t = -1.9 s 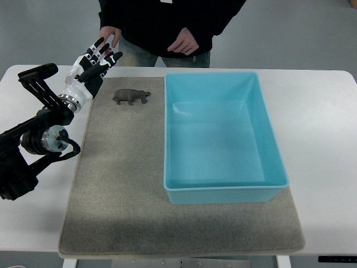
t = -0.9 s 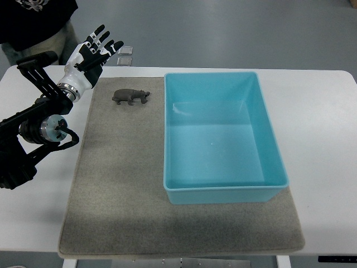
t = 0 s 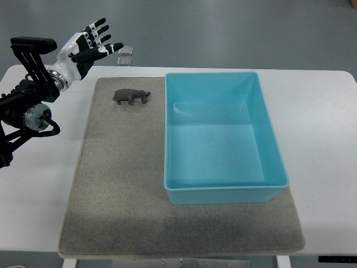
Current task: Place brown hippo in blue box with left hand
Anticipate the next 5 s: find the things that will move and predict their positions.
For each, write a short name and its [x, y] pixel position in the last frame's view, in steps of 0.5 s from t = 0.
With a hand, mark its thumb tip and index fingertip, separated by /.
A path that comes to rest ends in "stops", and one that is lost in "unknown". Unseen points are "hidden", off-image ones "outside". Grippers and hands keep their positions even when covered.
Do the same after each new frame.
brown toy hippo: [131, 96] [131, 96] [131, 96] [131, 96] [131, 96] [131, 96] [131, 96] [131, 95] [131, 95] [132, 90] [152, 65]
black and white robot hand: [123, 45]/[105, 19] [126, 53]/[113, 22] [128, 70]/[123, 33] [126, 89]/[132, 50] [120, 93]/[132, 58] [120, 98]/[133, 68] [123, 99]/[136, 78] [122, 100]/[133, 84] [121, 100]/[131, 88] [123, 96]/[132, 84] [143, 73]/[152, 58]

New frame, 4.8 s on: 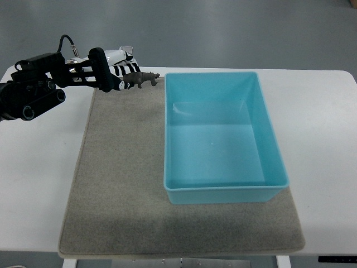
brown toy hippo: [140, 79] [176, 55] [207, 77] [219, 106] [231, 134] [231, 140] [229, 144] stops
black and white robot hand: [131, 85]/[140, 72] [166, 63]/[176, 48] [194, 84]/[207, 69] [207, 110]/[220, 98] [219, 136]/[233, 126] [222, 126]/[239, 100] [225, 112]/[245, 68] [213, 86]/[224, 39] [185, 58]/[182, 23] [157, 29]/[140, 8] [135, 23]/[112, 10]

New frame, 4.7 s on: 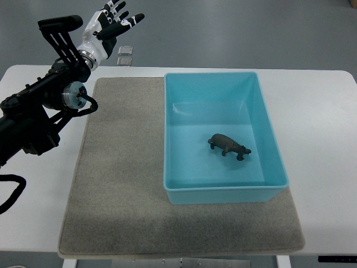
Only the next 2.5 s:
black and white robot hand: [144, 16]/[119, 0] [127, 31]/[106, 20] [115, 40]/[96, 33] [115, 34]/[98, 29] [115, 35]/[100, 30] [115, 39]/[100, 35]

